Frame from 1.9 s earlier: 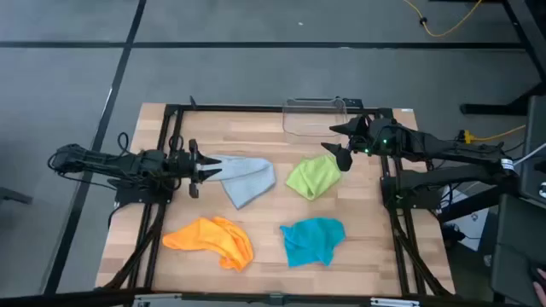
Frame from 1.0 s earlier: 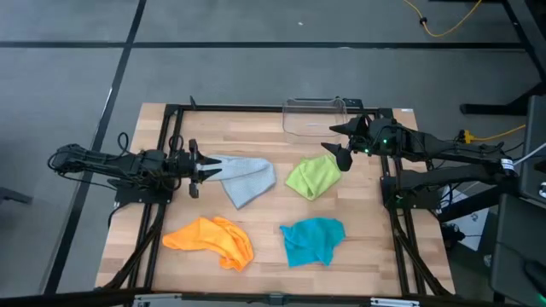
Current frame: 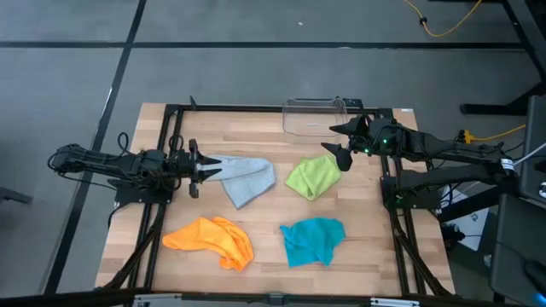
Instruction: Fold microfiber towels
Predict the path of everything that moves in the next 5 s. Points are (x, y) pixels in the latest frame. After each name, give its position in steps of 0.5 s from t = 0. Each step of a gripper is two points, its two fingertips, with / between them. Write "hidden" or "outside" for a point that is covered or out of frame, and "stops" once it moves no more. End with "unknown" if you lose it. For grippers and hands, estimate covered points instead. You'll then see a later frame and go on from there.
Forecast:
robot's right gripper: (321, 144)/(329, 129) (321, 144)/(329, 129) (321, 144)/(329, 129) (326, 152)/(334, 135) (327, 152)/(334, 136) (326, 152)/(334, 136) (328, 178)/(331, 162) (328, 183)/(335, 170) (326, 182)/(333, 169) (311, 181)/(318, 167) (301, 178)/(310, 165)

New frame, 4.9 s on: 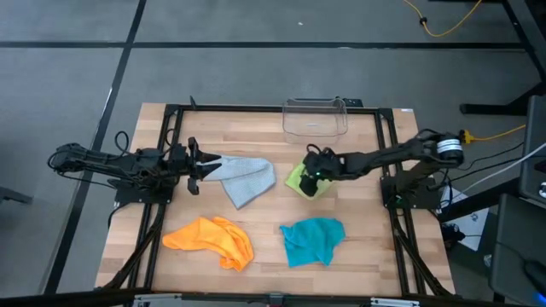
lime green towel: (313, 177) (312, 177) (311, 177) (306, 177) (299, 177) (295, 179) (295, 181) stops
robot's right gripper: (301, 177)/(310, 164) (297, 177)/(306, 165) (303, 172)/(306, 168) (303, 167)/(303, 167) (297, 175)/(297, 175) (294, 181)/(294, 180) (292, 187)/(293, 182) (307, 182)/(309, 175) (323, 189)/(324, 183) (320, 196)/(320, 189) (313, 196)/(313, 185)

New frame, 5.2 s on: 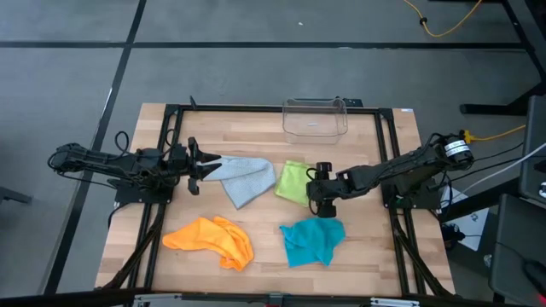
lime green towel: (297, 183) (297, 183) (297, 183) (297, 183) (297, 183) (295, 182) (295, 180) (305, 165) (310, 118) (308, 114) (308, 113)
robot's right gripper: (312, 197)/(312, 183) (312, 197)/(312, 183) (320, 209)/(315, 196) (322, 199)/(316, 188) (316, 195)/(311, 184) (313, 192)/(309, 185) (309, 187)/(309, 186) (310, 155)/(310, 155) (321, 108)/(321, 108) (321, 92)/(321, 92) (321, 98)/(321, 98)

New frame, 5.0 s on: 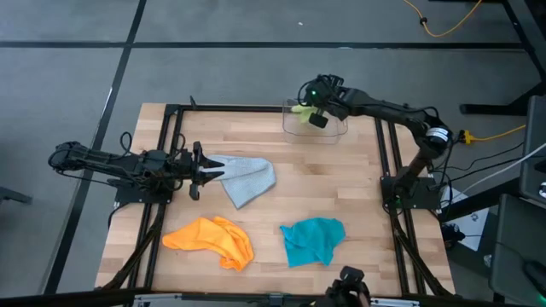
lime green towel: (308, 113) (307, 119) (307, 125) stops
robot's right gripper: (321, 98)/(321, 98) (318, 109)/(318, 109) (320, 125)/(321, 122) (321, 121)/(322, 116) (320, 114)/(323, 110) (314, 131)/(317, 128) (308, 132)/(312, 129) (307, 124)/(311, 121) (307, 127)/(308, 123) (305, 131)/(305, 126) (304, 133)/(305, 129)

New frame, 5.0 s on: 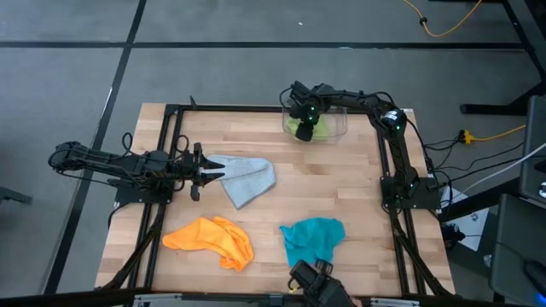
robot's right gripper: (304, 133)/(305, 129) (302, 130)/(305, 128) (307, 128)/(310, 125) (313, 126)/(317, 122) (329, 125)/(333, 121) (338, 117)/(342, 113) (346, 155)/(350, 152) (313, 183)/(315, 179) (288, 181)/(287, 175) (264, 183)/(264, 177) (250, 192)/(249, 186)

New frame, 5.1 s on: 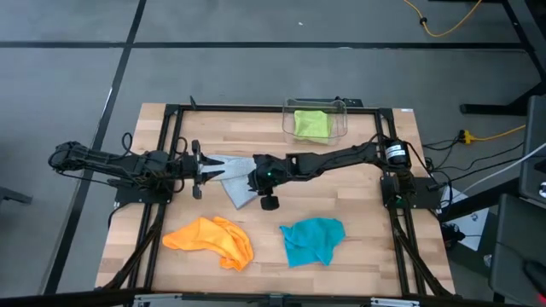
robot's right gripper: (250, 191)/(248, 186) (250, 193)/(249, 184) (250, 193)/(248, 181) (250, 193)/(249, 181) (258, 197)/(256, 186) (250, 215)/(246, 205) (246, 212)/(242, 202) (241, 209)/(236, 199) (243, 211)/(239, 201) (240, 210)/(236, 200) (240, 200)/(240, 199)

